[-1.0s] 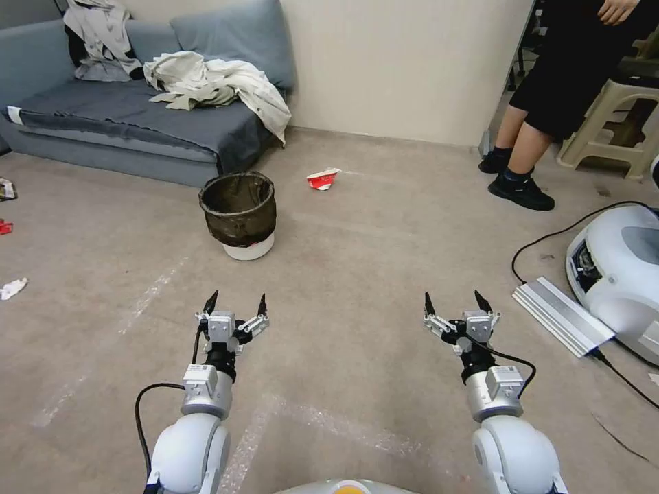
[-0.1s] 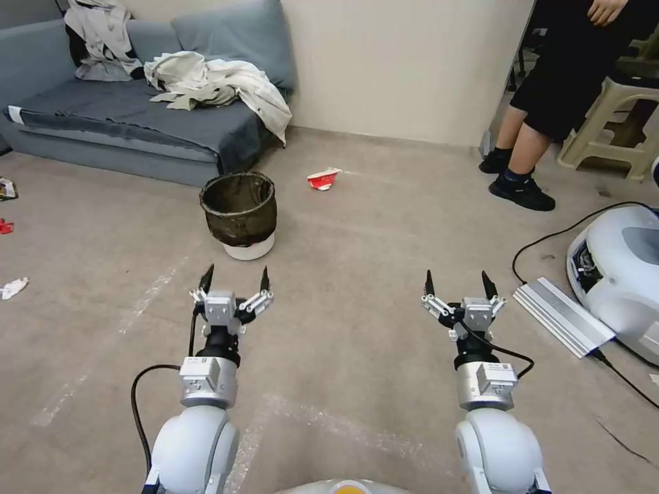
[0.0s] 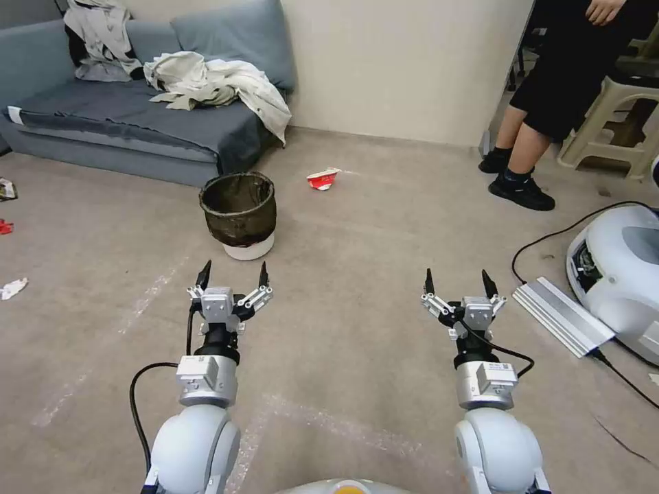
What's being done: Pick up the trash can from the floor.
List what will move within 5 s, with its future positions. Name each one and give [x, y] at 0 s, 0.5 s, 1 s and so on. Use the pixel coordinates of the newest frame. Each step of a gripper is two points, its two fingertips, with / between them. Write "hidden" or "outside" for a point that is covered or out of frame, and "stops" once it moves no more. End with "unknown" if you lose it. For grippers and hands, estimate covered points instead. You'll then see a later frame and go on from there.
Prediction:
trash can with dark liner: [240, 215] [240, 215] [240, 215] [240, 215] [253, 213] [270, 211] [286, 209] [288, 213] [287, 222] [284, 237] [278, 263]
robot's left gripper: [199, 268]/[254, 268] [190, 275]/[244, 273] [187, 279]/[241, 277] [188, 278]/[242, 276] [189, 278]/[243, 276] [191, 278]/[244, 276] [189, 277]/[244, 275] [187, 277]/[241, 274] [182, 278]/[237, 274] [181, 276]/[236, 273] [177, 274]/[233, 270]

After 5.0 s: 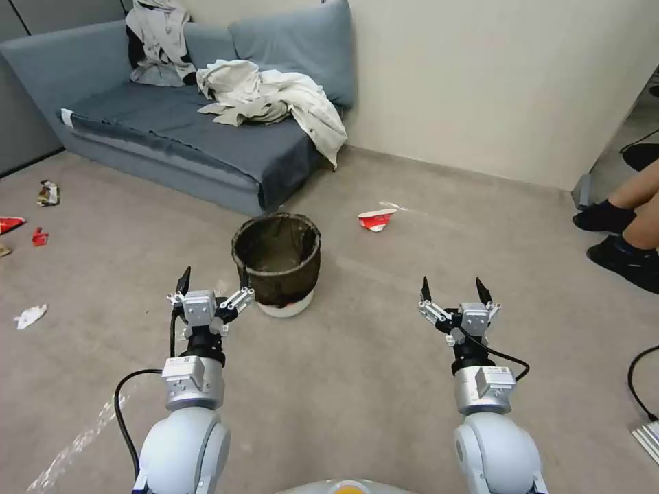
trash can with dark liner: [278, 263] [273, 293] [270, 315] [270, 320] [270, 320] [270, 320] [272, 320] [275, 319] [275, 315] [279, 295] [290, 272]
robot's left gripper: [177, 274]/[233, 270] [176, 274]/[232, 269] [172, 276]/[227, 270] [179, 289]/[225, 281] [189, 301]/[230, 293] [195, 309]/[235, 300] [205, 311]/[232, 305] [219, 304]/[224, 303] [217, 303]/[219, 302] [222, 276]/[225, 276] [223, 250]/[225, 250]

